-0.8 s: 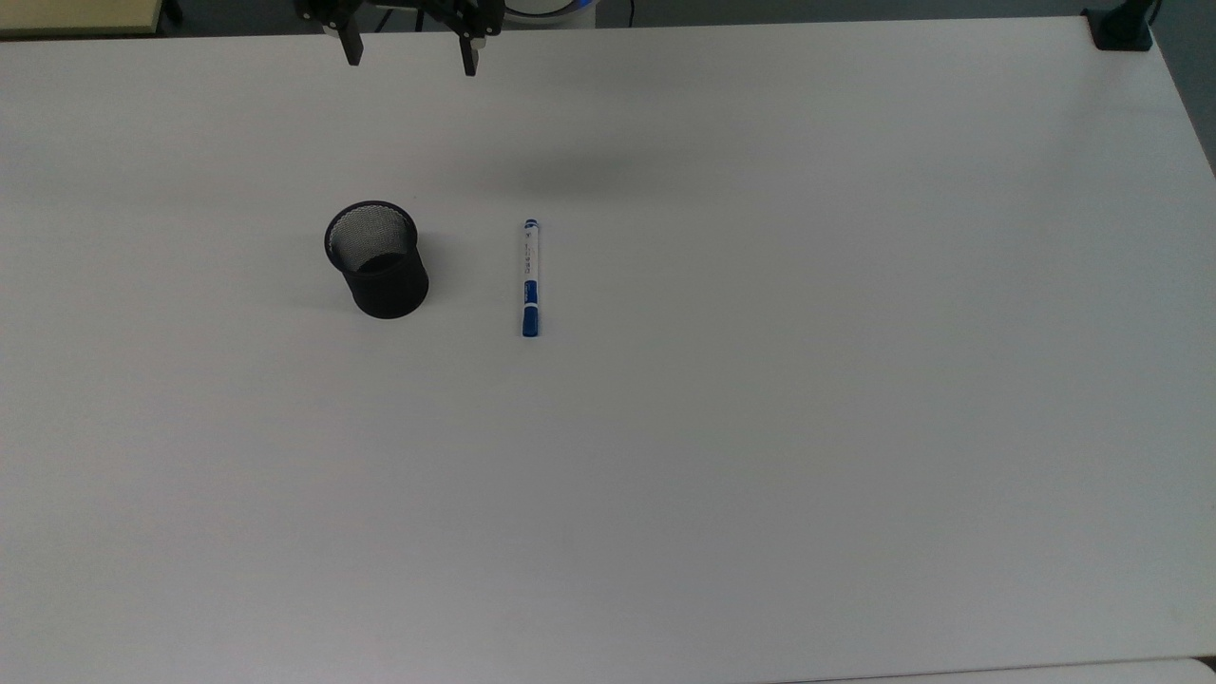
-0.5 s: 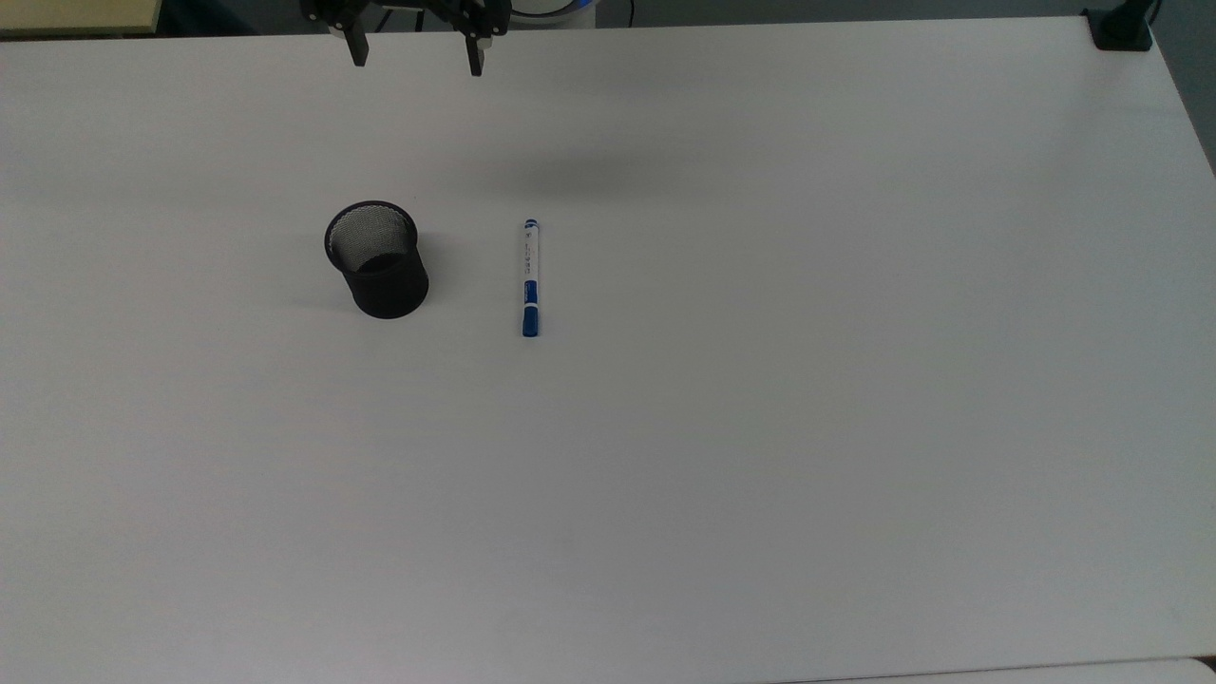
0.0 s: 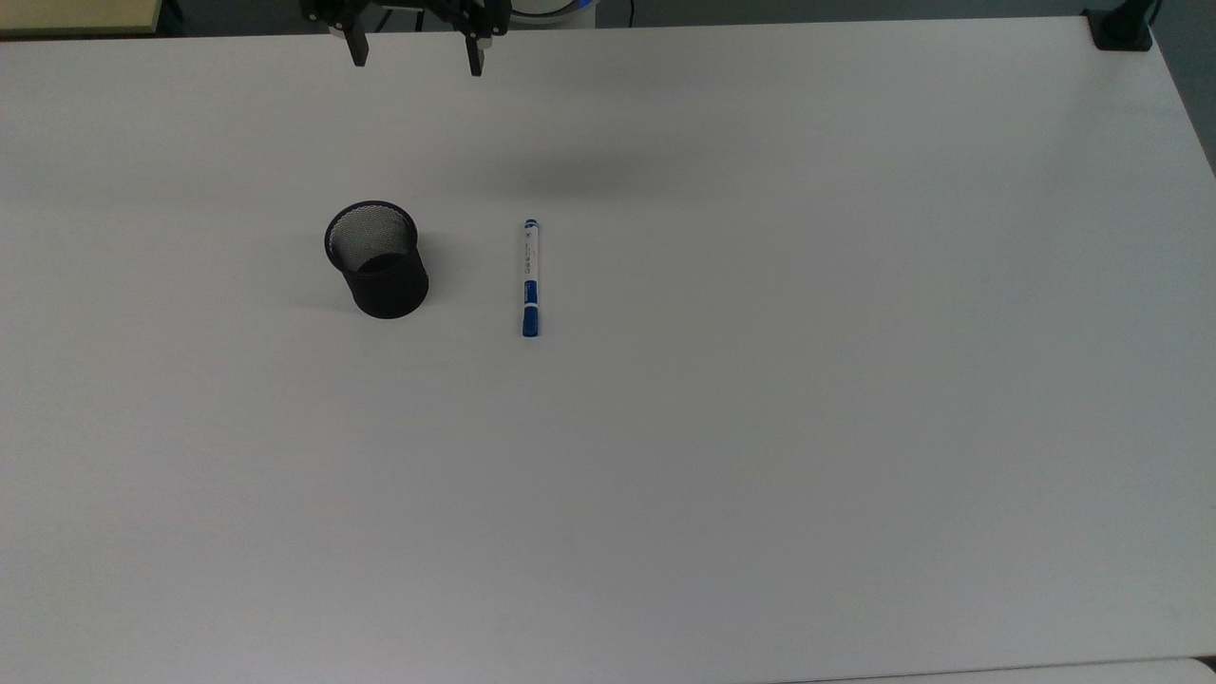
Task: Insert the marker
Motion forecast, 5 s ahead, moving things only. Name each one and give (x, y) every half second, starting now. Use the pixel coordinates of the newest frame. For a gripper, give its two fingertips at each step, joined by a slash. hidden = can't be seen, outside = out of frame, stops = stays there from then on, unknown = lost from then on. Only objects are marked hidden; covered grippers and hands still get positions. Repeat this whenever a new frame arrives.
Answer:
blue and white marker: (530, 277) (530, 277) (530, 277) (530, 277) (530, 277) (530, 277) (530, 277) (531, 278) (531, 245) (482, 184) (380, 159)
gripper: (367, 61)/(472, 70) (368, 68)/(473, 73) (376, 114)/(477, 106) (433, 213)/(520, 211) (445, 254)/(528, 257) (472, 283)/(551, 290) (495, 307)/(563, 313) (517, 325)/(543, 327) (531, 312)/(547, 313) (467, 207)/(486, 210) (336, 168)/(355, 171)

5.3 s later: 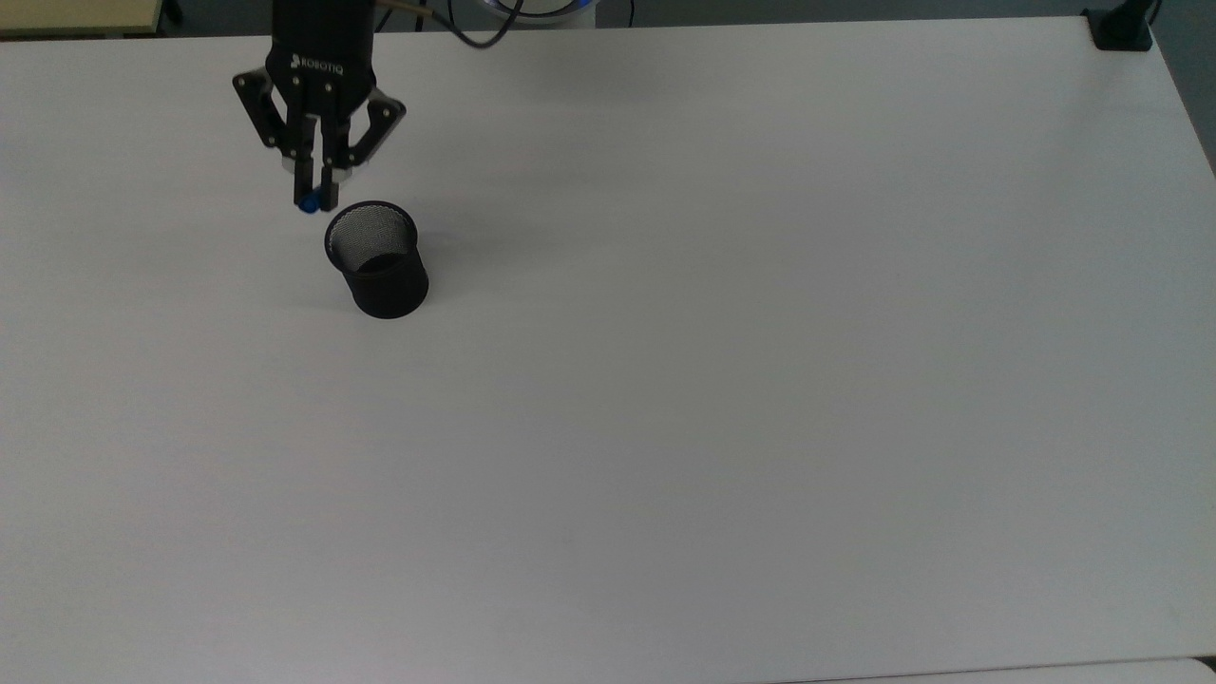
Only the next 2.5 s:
blue and white marker: (340, 181) (349, 245) (355, 263) (362, 255) stops
gripper: (307, 202)/(326, 206) (315, 269)/(333, 273) (320, 288)/(339, 292) (295, 278)/(355, 290) (261, 232)/(353, 256) (303, 124)/(398, 156)

